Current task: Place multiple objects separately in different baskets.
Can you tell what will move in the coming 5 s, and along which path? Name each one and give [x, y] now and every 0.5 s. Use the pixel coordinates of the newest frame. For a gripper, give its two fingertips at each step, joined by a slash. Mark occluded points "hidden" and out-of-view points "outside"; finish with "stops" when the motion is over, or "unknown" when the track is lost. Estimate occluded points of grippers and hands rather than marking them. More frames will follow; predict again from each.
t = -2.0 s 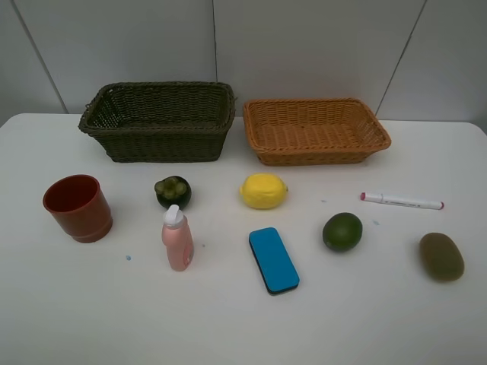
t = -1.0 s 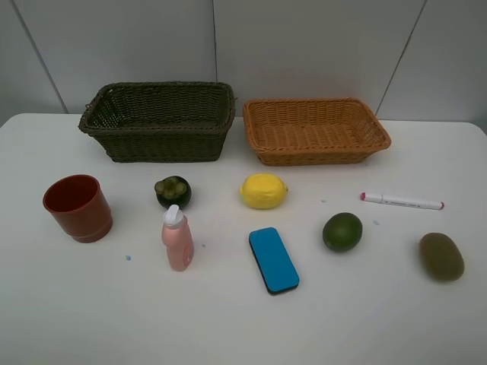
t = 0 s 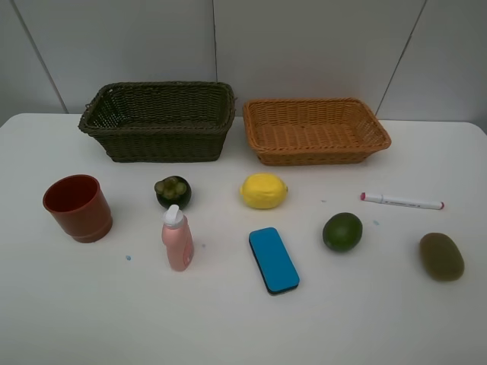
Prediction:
brown kiwi: [441, 257] [441, 257] [441, 257] [441, 257] [441, 257] [438, 259] [438, 222] [440, 164] [418, 102] [370, 97] [345, 129]
black gripper: outside [442, 220]/[485, 222] [422, 240]/[484, 237] [413, 260]/[474, 255] [406, 271]/[469, 262] [409, 274]/[463, 266] [413, 236]/[461, 229] [413, 177]/[463, 170] [393, 113]/[441, 107] [351, 106]/[388, 102] [330, 137]/[361, 135]

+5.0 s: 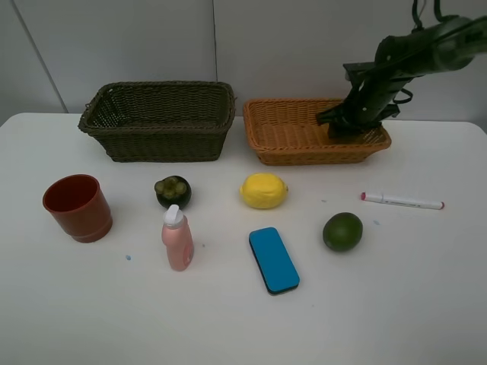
black gripper: [330, 137]/[361, 135] [333, 140]/[364, 137] [323, 139]/[369, 138] [329, 146]/[379, 150] [334, 152]/[388, 162] [335, 166]/[392, 180] [317, 208]/[375, 221] [319, 223]/[377, 236] [310, 223]/[366, 235] [313, 228]/[363, 238] [317, 234]/[361, 242]

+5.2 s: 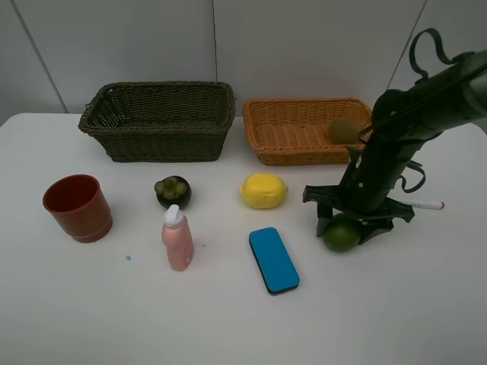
green lime: [342, 233] [349, 184] [351, 135] [331, 80] [313, 117] [311, 128] [305, 131] [289, 125] [288, 124] [293, 124] [297, 123]
black gripper: [319, 236]/[360, 243] [326, 188]/[367, 194] [329, 139]/[370, 143] [310, 84]/[349, 83] [297, 121]/[330, 119] [295, 133]/[328, 130] [288, 139]/[328, 135] [289, 124]/[334, 121] [289, 153]/[337, 145] [288, 193]/[340, 179] [287, 234]/[343, 213]

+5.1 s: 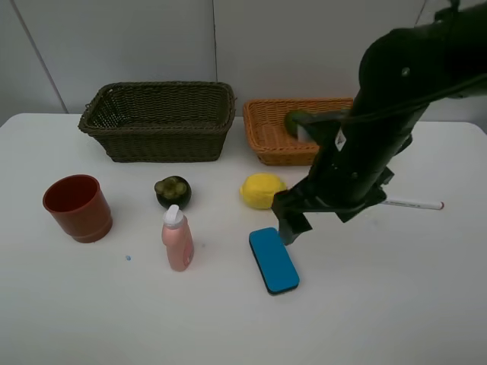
blue board eraser: [274, 260] [274, 260] [274, 260] [274, 260] [272, 259] [270, 258] [271, 259] [272, 249] [272, 231] [265, 178] [237, 106]
black gripper: [287, 243]/[344, 221] [253, 273]/[313, 248] [250, 285]/[306, 263] [250, 290]/[306, 269] [253, 287]/[301, 269] [257, 284]/[296, 269] [260, 284]/[296, 271] [260, 275]/[297, 261] [259, 257]/[296, 242] [250, 202]/[288, 188] [221, 126]/[258, 113]

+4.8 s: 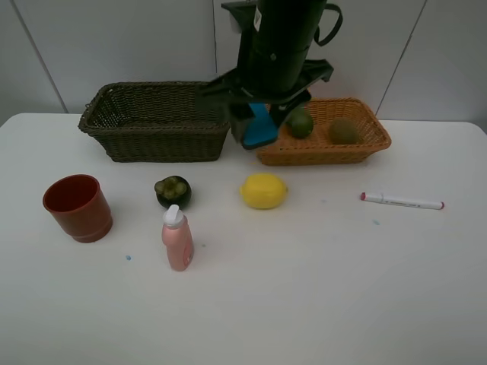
blue board eraser: [255, 119] [210, 88] [198, 95] [187, 101] [187, 103] [189, 110] [185, 129] stops
black gripper: [238, 141]/[276, 127] [197, 107]/[231, 94] [188, 115]/[219, 104] [178, 124]/[206, 114] [179, 126]/[208, 117] [181, 127]/[213, 118] [179, 128]/[222, 117] [186, 111]/[235, 97] [214, 66]/[268, 46] [216, 44]/[275, 26] [257, 111]/[314, 84]

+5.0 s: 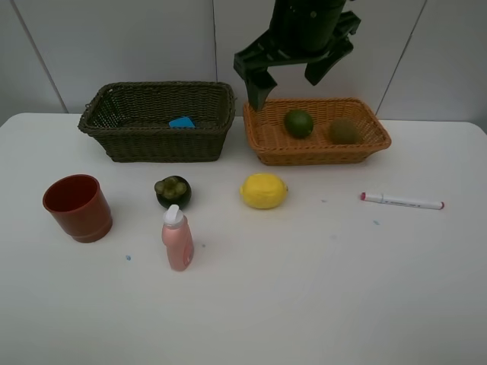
black gripper: [257, 111]/[314, 84] [281, 138]/[337, 111] [333, 169]/[386, 141] [367, 188]/[412, 157] [384, 198]/[420, 167] [393, 206]/[422, 176] [387, 218]/[415, 189] [394, 219]/[419, 190] [394, 221]/[419, 192] [396, 221]/[414, 198] [397, 220]/[409, 204]

